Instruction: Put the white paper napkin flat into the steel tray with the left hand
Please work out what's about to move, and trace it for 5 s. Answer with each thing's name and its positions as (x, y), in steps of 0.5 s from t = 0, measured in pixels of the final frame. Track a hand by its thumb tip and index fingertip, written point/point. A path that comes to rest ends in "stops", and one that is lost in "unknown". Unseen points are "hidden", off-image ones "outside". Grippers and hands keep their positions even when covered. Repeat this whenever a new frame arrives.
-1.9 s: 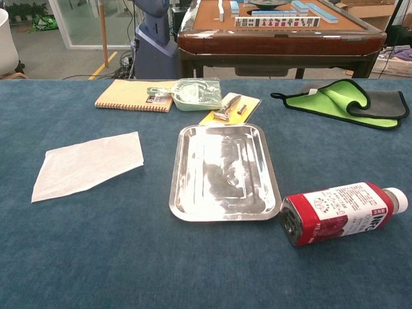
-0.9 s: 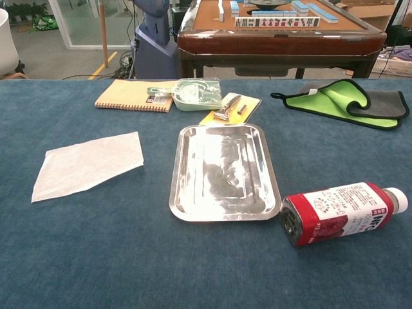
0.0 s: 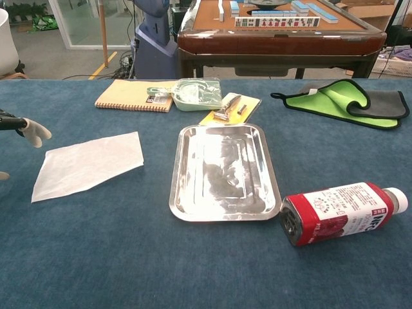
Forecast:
white paper napkin: (88, 165) (88, 165) (88, 165) (88, 165) (88, 165) (92, 164) (102, 162) (110, 158) (117, 160) (125, 129) (191, 158)
left robot hand: (8, 176)/(38, 145) (8, 185)/(37, 156) (16, 188)/(49, 154) (22, 189)/(52, 155) (28, 189)/(60, 156) (40, 190)/(70, 156) (58, 188)/(85, 162) (73, 169)/(81, 167) (86, 155)/(93, 156) (114, 108)/(120, 106) (176, 138)/(183, 135)

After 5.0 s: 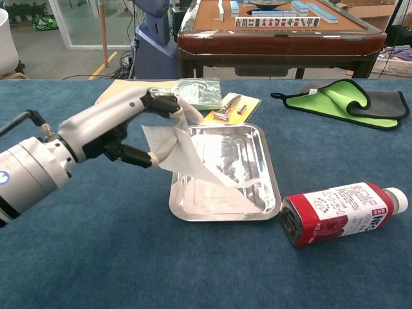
white paper napkin: (191, 158) (216, 170) (212, 165) (209, 161) (208, 158) (206, 157) (208, 161) (215, 162) stops
left robot hand: (176, 138)/(183, 135) (184, 146)/(190, 142) (174, 138)/(180, 138) (169, 132)/(177, 132) (169, 131)/(182, 119) (165, 124)/(182, 96) (168, 129)/(188, 94) (173, 130)/(194, 92) (171, 124)/(191, 77) (173, 124)/(194, 87) (173, 132)/(183, 128)

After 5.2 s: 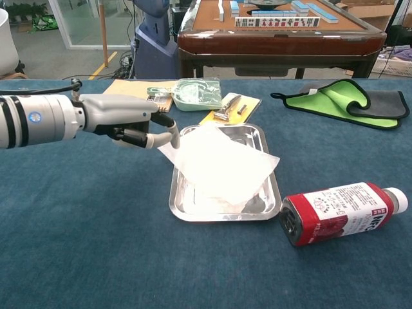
white paper napkin: (218, 163) (218, 163) (219, 164) (218, 167) (211, 166) (209, 165) (211, 165) (211, 165) (213, 165) (220, 167) (226, 170)
left robot hand: (172, 136)/(176, 146) (184, 171)/(196, 173) (198, 192)/(215, 186) (192, 209)/(210, 201) (174, 205)/(191, 197) (164, 196)/(183, 187) (167, 163)/(185, 153) (173, 154)/(187, 145) (181, 156)/(191, 145) (192, 159)/(201, 148) (203, 164)/(213, 152)

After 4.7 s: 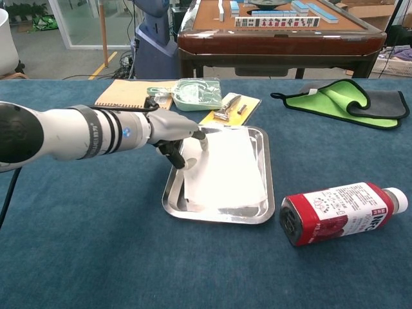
left robot hand: (196, 161)/(205, 149) (207, 165)/(218, 153) (205, 162)/(216, 150) (206, 165)/(216, 153) (201, 152)/(212, 140) (184, 161)/(199, 148) (167, 190)/(186, 177) (163, 203)/(182, 190) (164, 205)/(183, 193) (168, 198)/(188, 184) (158, 158)/(180, 142)

